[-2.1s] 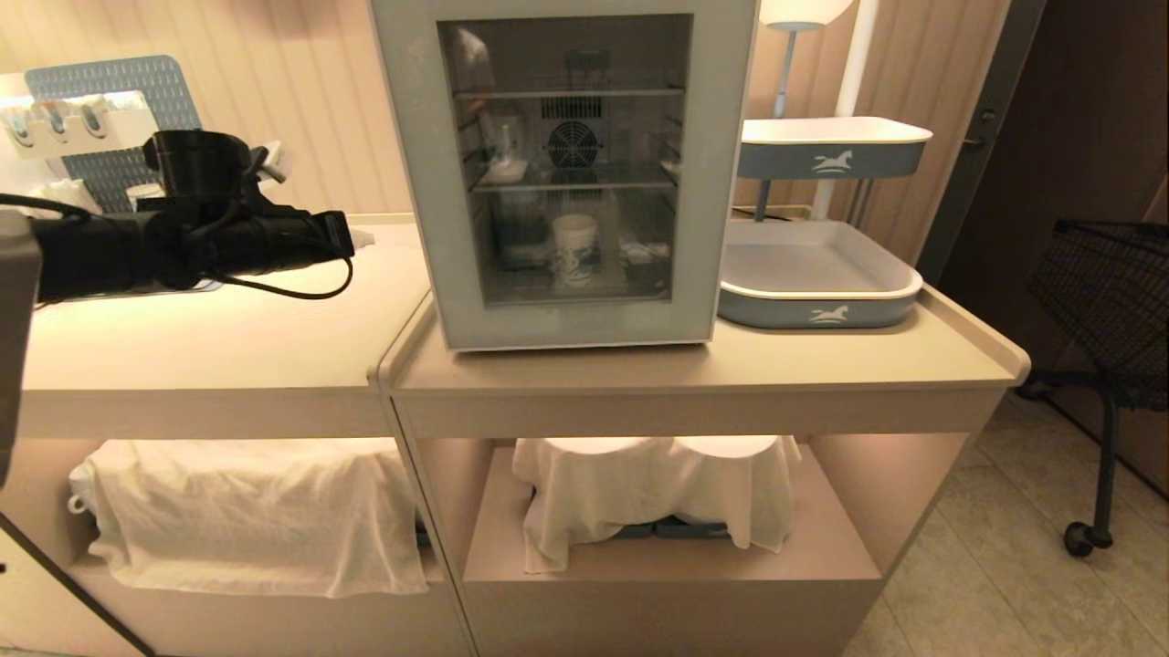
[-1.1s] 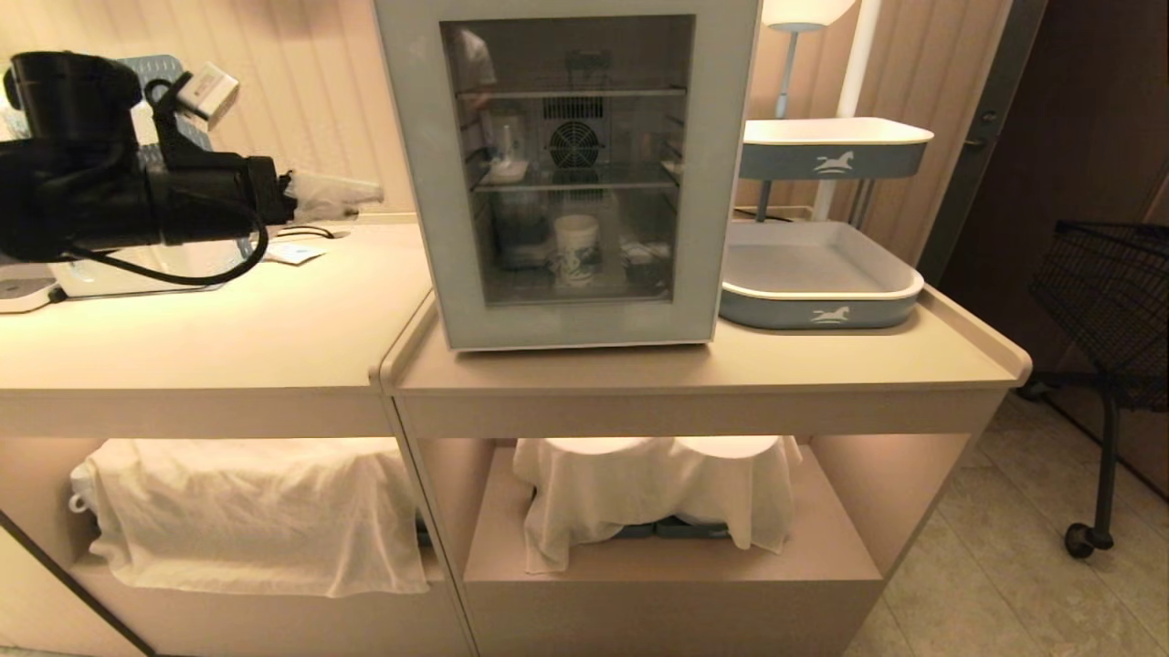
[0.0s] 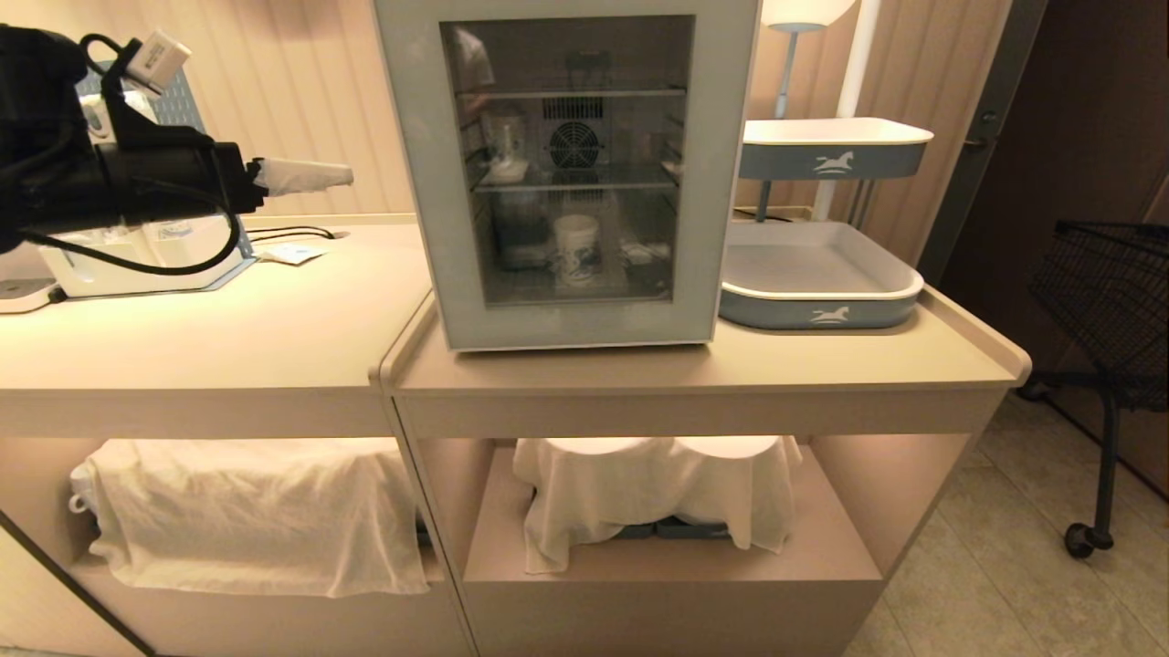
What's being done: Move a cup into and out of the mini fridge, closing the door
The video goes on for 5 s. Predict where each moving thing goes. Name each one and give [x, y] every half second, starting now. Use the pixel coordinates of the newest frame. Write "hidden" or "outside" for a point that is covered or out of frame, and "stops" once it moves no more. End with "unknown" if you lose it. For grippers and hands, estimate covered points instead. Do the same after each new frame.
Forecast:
robot's left gripper: [302, 162] [327, 166] [361, 170] [387, 169] [394, 166] [396, 167] [401, 179] [415, 173] [421, 172] [426, 177] [436, 180]

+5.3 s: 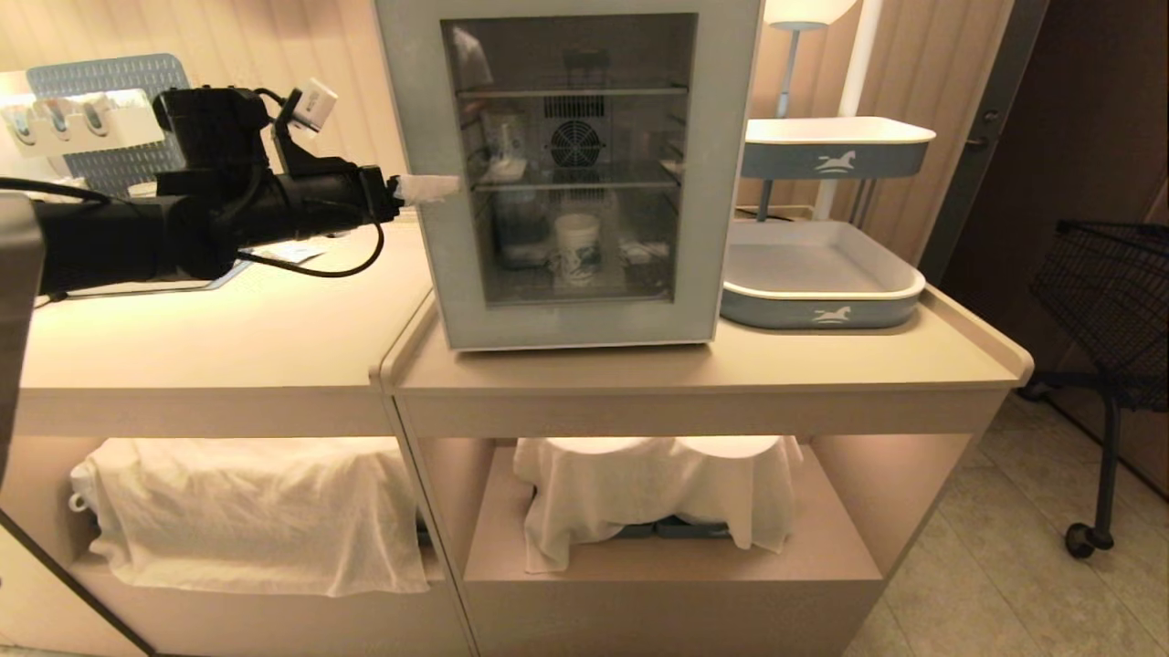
mini fridge glass door: [574, 161] [573, 165] [573, 170] [572, 175] [572, 179] [572, 179] [572, 179] [572, 179] [573, 181] stops
robot's left gripper: [435, 183] [428, 186] [404, 200] [349, 230] [231, 253] [217, 245] [306, 205] [378, 217] [411, 212] [404, 205] [397, 196]

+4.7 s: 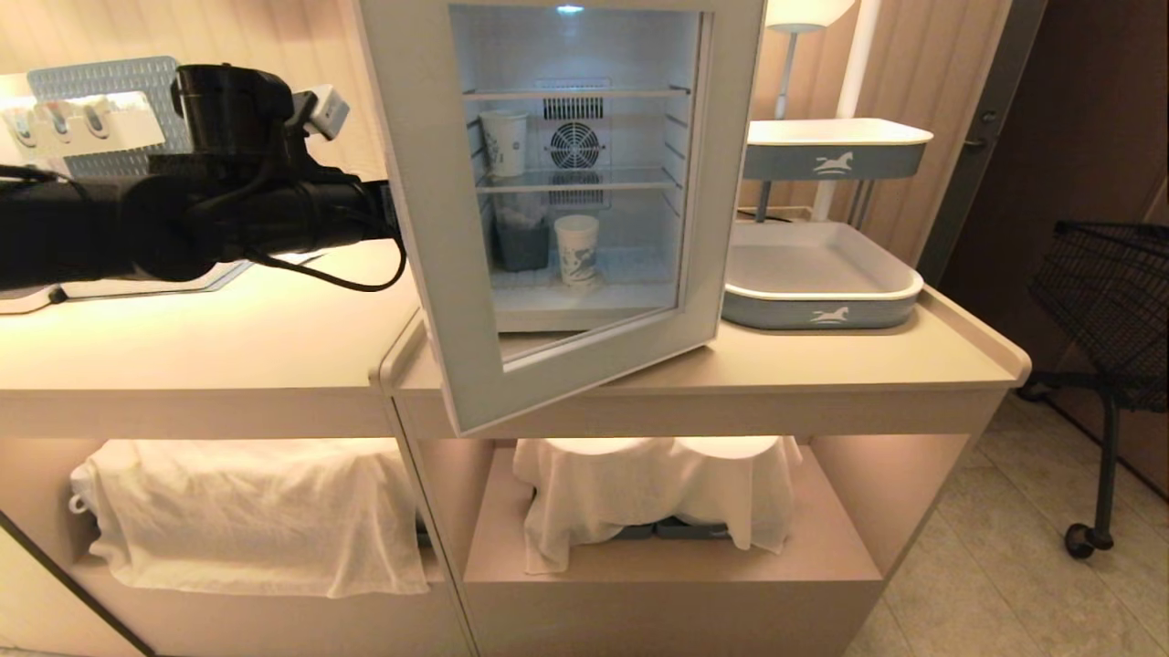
mini fridge glass door: [575, 184] [585, 189] [630, 212] [751, 238] [833, 241] [887, 245] [870, 245] [870, 245] [871, 245] [888, 243] [915, 239]
robot's left gripper: [398, 200] [415, 191] [509, 178] [622, 162] [809, 150] [970, 221] [697, 160] [617, 157] [705, 203] [818, 225] [898, 228]

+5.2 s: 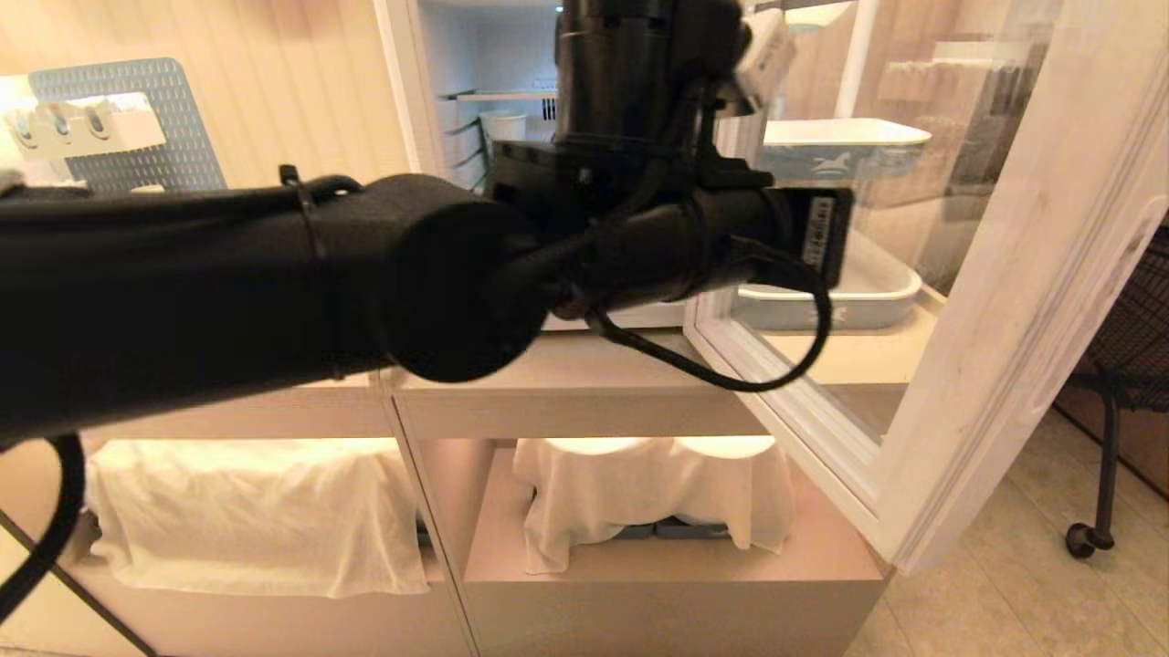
mini fridge glass door: [926, 237] [925, 237] [923, 237] [922, 237] [922, 237] [927, 237] [952, 233] [977, 230] [1012, 227] [1062, 224] [1112, 222]
white patterned paper cup: hidden hidden hidden [575, 250] [575, 250] [581, 250] [607, 250] [633, 250] [672, 249] [733, 248] [790, 246]
robot's left gripper: [807, 206] [466, 190] [135, 381] outside outside stops

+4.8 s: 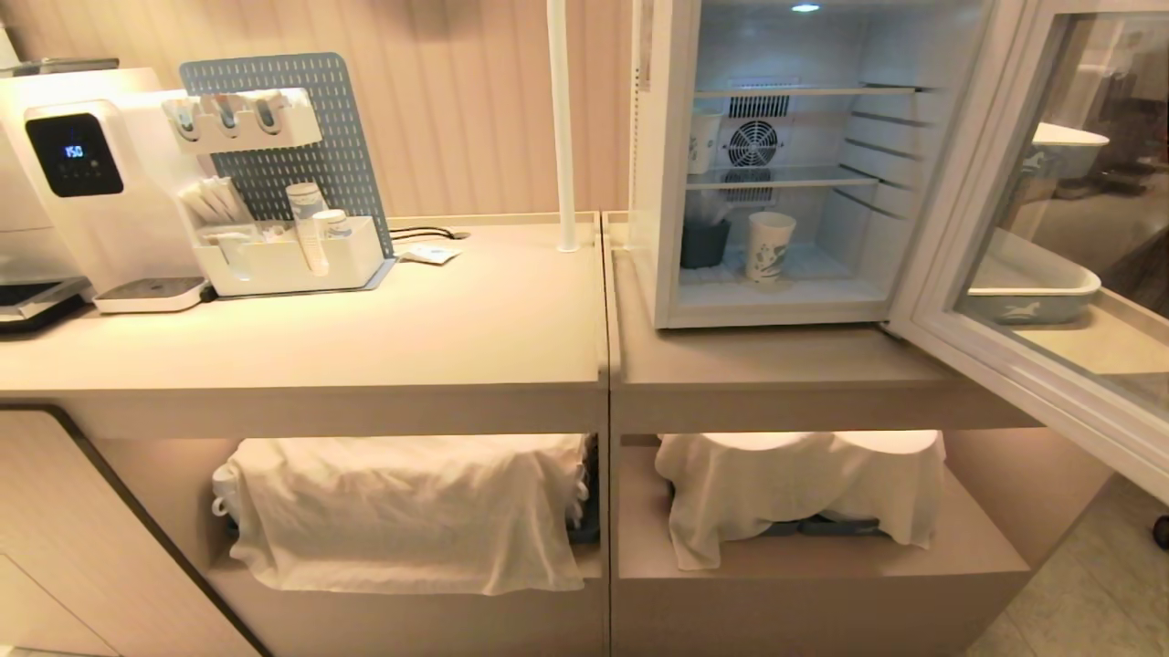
mini fridge glass door: [1094, 223] [1139, 221] [1154, 232] [1164, 261] stops
white patterned paper cup: [769, 246] [820, 246] [837, 251] [864, 268] stops
robot's right gripper: outside outside outside outside outside outside outside [951, 337] [931, 341] [909, 328] [901, 330]

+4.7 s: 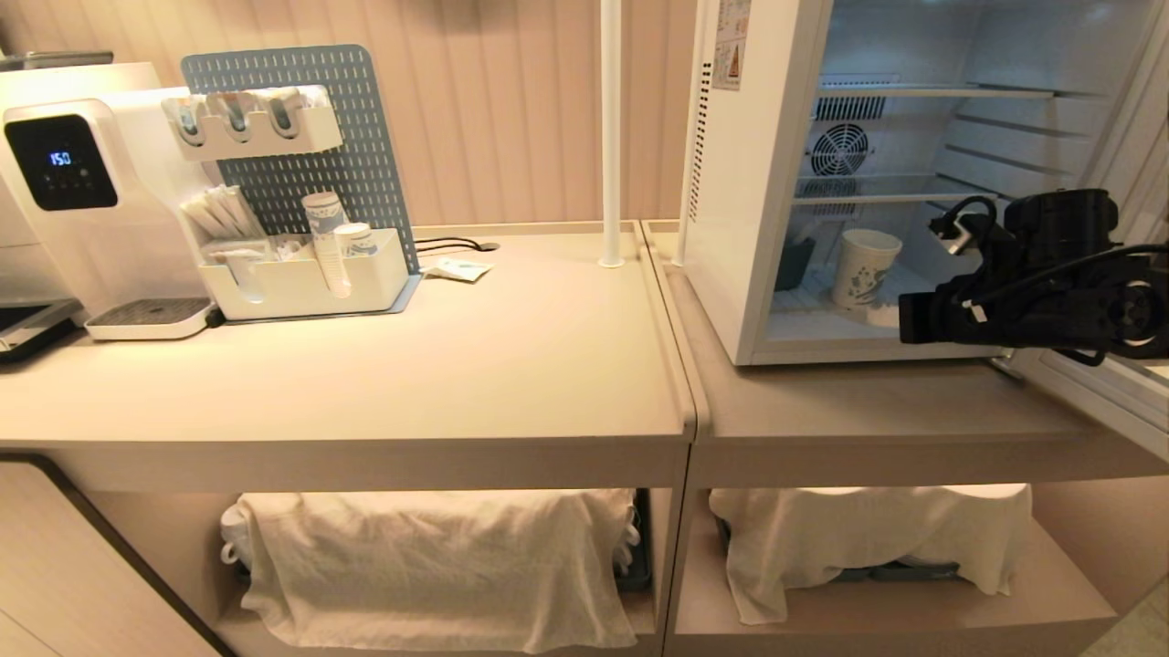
white patterned paper cup: [864, 268] [864, 268] [863, 268] [859, 265] [857, 265] [855, 265] [853, 265] [868, 265] [883, 266] [951, 341] [1053, 466]
robot's right gripper: [904, 324] [896, 329] [874, 296] [865, 286] [871, 284] [871, 280] [870, 280] [872, 280] [891, 277] [979, 292] outside

